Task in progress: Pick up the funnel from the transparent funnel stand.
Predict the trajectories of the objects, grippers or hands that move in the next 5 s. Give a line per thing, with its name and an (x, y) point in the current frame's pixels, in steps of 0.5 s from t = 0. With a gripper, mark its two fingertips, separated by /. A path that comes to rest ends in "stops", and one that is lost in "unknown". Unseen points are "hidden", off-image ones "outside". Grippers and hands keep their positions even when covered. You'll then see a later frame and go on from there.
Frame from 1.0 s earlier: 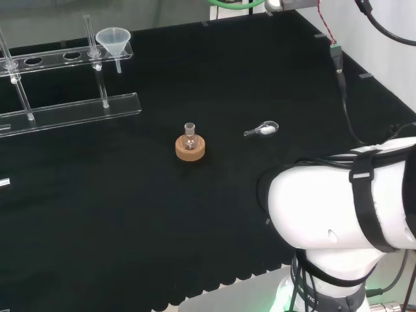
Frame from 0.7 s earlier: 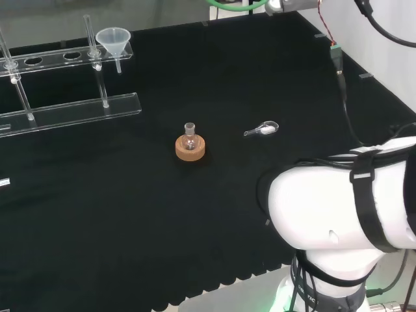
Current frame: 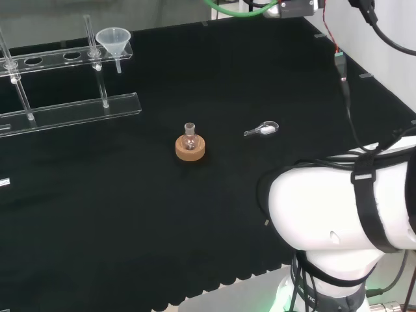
robot gripper: outside outside outside outside outside (81, 13)/(99, 1) (102, 32)/(122, 12) (97, 33)/(115, 12) (91, 37)/(108, 17) (90, 47)/(108, 27) (88, 57)/(110, 40)

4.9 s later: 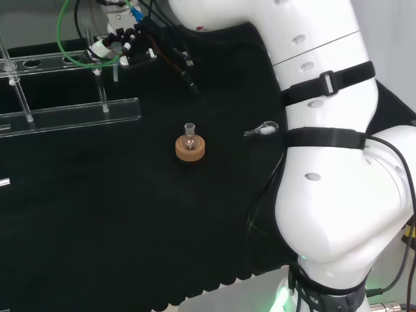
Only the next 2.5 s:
translucent plastic funnel: (113, 52) (111, 47) (109, 37) (113, 27) (127, 16) (141, 6)
robot gripper: (88, 57)/(109, 40) (90, 54)/(113, 40) (95, 43)/(117, 33) (98, 36)/(119, 28) outside outside

